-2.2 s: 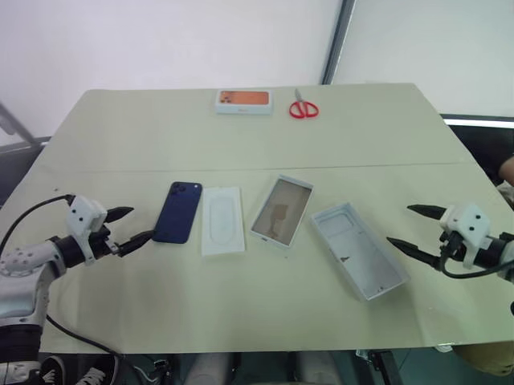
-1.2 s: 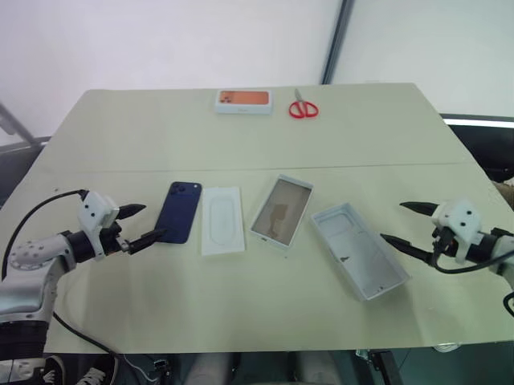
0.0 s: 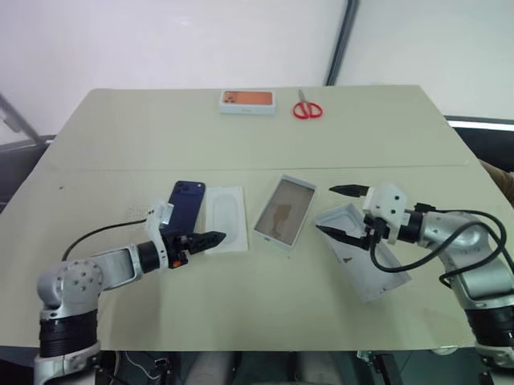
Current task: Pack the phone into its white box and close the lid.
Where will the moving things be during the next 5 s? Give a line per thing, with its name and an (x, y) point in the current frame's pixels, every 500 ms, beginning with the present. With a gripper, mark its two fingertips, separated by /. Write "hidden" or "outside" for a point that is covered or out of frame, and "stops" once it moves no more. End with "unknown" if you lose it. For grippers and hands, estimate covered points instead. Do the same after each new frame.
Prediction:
white tray insert: (226, 220) (238, 219) (242, 218) (238, 212) (234, 204) (230, 197) (239, 202) (253, 209) (262, 216) (264, 219) (264, 221)
white box base: (285, 212) (292, 212) (293, 211) (286, 213) (276, 216) (266, 219) (266, 221) stops
left gripper: (226, 234)/(221, 238) (231, 231)/(227, 234) (229, 230)/(226, 232) (225, 224)/(222, 226) (220, 217)/(217, 219) (215, 209)/(213, 211) (225, 214)/(223, 216) (239, 221)/(236, 222) (253, 224)/(248, 228) (252, 218)/(244, 223) (222, 203)/(226, 211)
right gripper: (328, 189)/(316, 225) (326, 188)/(312, 224) (321, 192)/(308, 228) (305, 207)/(294, 236) (282, 229)/(276, 245) (259, 250)/(257, 255) (284, 224)/(279, 245) (306, 205)/(298, 237) (309, 203)/(299, 233) (296, 199)/(285, 230) (271, 205)/(263, 224)

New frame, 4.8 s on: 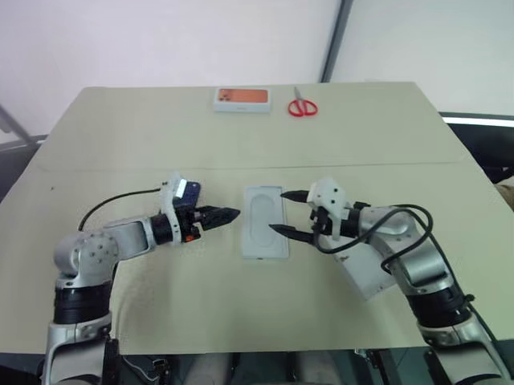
left gripper: (240, 211)/(233, 213) (195, 192)/(215, 208) (195, 189)/(215, 207) (201, 186)/(220, 209) (204, 186)/(219, 210) (185, 195)/(190, 212) (165, 205)/(161, 213) (166, 208)/(158, 214) (177, 212)/(169, 218) (186, 217)/(178, 222) (187, 223)/(182, 227)
right gripper: (280, 195)/(268, 225) (256, 220)/(255, 222) (262, 218)/(259, 223) (289, 198)/(279, 216) (301, 203)/(283, 229) (257, 205)/(247, 221) (214, 208)/(210, 213) (194, 217)/(192, 220) (189, 222)/(187, 225) (192, 221)/(190, 224) (198, 214)/(195, 219)

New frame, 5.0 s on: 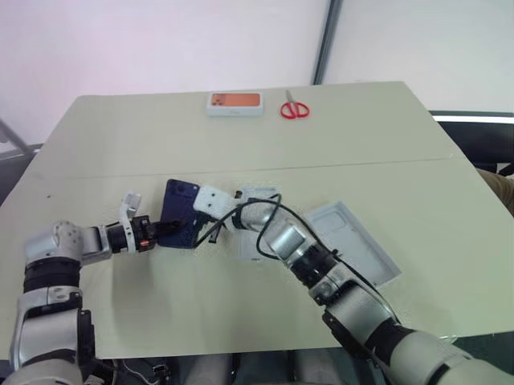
dark blue phone: (178, 213) (193, 202) (245, 208) (264, 218) (262, 211) (266, 218) (266, 218) (269, 218) (267, 219) (265, 221) (277, 222)
white box base: (260, 224) (262, 223) (263, 223) (267, 222) (267, 222) (266, 222) (265, 222) (267, 222) (267, 222) (267, 222) (277, 224)
white box lid: (352, 248) (355, 249) (357, 249) (359, 251) (359, 251) (359, 251) (358, 251) (359, 251) (359, 251) (359, 251) (369, 253)
left gripper: (187, 223)/(182, 227) (203, 213)/(199, 218) (254, 218)/(250, 223) (273, 227)/(269, 231) (270, 220)/(266, 225) (277, 217)/(268, 226) (281, 219)/(270, 227) (272, 222)/(264, 228) (254, 219)/(248, 222) (235, 215)/(233, 217) (251, 222)/(249, 224)
right gripper: (198, 214)/(195, 219) (239, 185)/(227, 211) (315, 213)/(308, 250) (330, 197)/(317, 233) (328, 197)/(314, 231) (324, 197)/(311, 231) (324, 194)/(310, 227) (320, 195)/(307, 225) (310, 203)/(303, 220) (300, 211)/(300, 214) (308, 219)/(307, 222)

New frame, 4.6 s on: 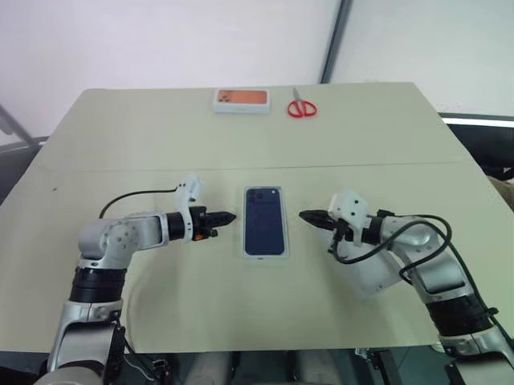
dark blue phone: (264, 221) (280, 223) (295, 225) (305, 226) (306, 224) (307, 223) (308, 222) stops
white box base: (265, 222) (280, 225) (296, 227) (306, 227) (307, 226) (308, 225) stops
white box lid: (358, 251) (371, 254) (384, 256) (394, 253) (398, 245) (402, 237) (406, 230) (407, 227) (406, 226) (410, 228) (406, 225)
left gripper: (237, 217)/(234, 218) (254, 223)/(252, 225) (272, 229)/(270, 232) (282, 232)/(281, 234) (283, 232)/(281, 234) (283, 229)/(281, 231) (284, 219)/(282, 221) (283, 211)/(285, 214) (277, 206)/(287, 213) (252, 186)/(267, 210) (250, 187)/(259, 221)
right gripper: (300, 213)/(299, 215) (310, 221)/(309, 223) (320, 229)/(320, 232) (328, 229)/(328, 231) (330, 219)/(330, 220) (332, 211)/(331, 213) (329, 214)/(329, 216) (333, 211)/(330, 217) (343, 202)/(333, 217) (373, 192)/(349, 217) (395, 222)/(371, 247)

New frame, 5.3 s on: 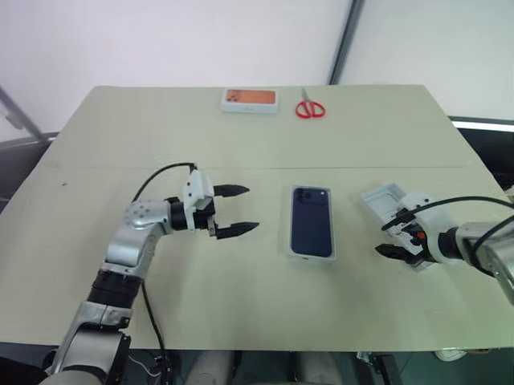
dark blue phone: (312, 222) (311, 222) (306, 221) (303, 220) (301, 220) (303, 220) (306, 221) (306, 221) (307, 221) (309, 221) (311, 222)
white box base: (312, 224) (311, 224) (306, 222) (303, 222) (301, 221) (303, 221) (306, 222) (306, 222) (307, 222) (309, 223) (311, 224)
white box lid: (406, 225) (403, 222) (360, 177) (305, 190) (266, 206) (271, 213) (282, 212) (289, 218) (296, 223) (301, 224) (305, 223)
left gripper: (250, 189)/(259, 223) (251, 188)/(263, 221) (240, 175)/(256, 205) (230, 169)/(248, 193) (229, 173)/(245, 190) (254, 211)/(255, 214) (274, 208)/(276, 210) (266, 210)/(268, 212) (258, 212)/(260, 214) (263, 218)/(264, 220) (276, 220)/(278, 223)
right gripper: (399, 227)/(374, 248) (390, 230)/(385, 234) (350, 184)/(347, 186) (298, 191)/(295, 191) (261, 205)/(258, 202) (273, 208)/(267, 200) (316, 197)/(313, 191) (325, 197)/(323, 195) (334, 197)/(332, 199) (328, 203)/(327, 205) (326, 208)/(325, 210)

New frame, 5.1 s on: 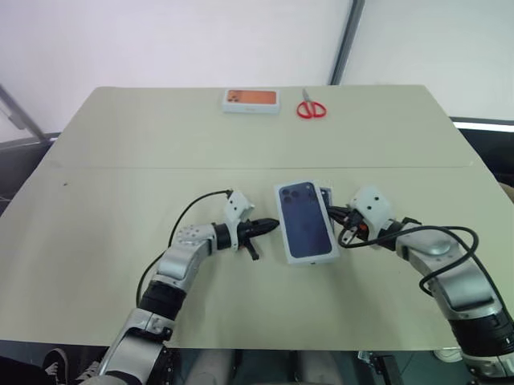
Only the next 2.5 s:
left gripper: (278, 221)/(279, 223) (283, 215)/(284, 217) (287, 212)/(288, 214) (278, 202)/(283, 209) (269, 193)/(277, 203) (243, 173)/(259, 192)
right gripper: (325, 209)/(324, 211) (332, 211)/(331, 213) (337, 215)/(336, 217) (337, 207)/(331, 215) (337, 199)/(326, 212) (346, 190)/(327, 216)

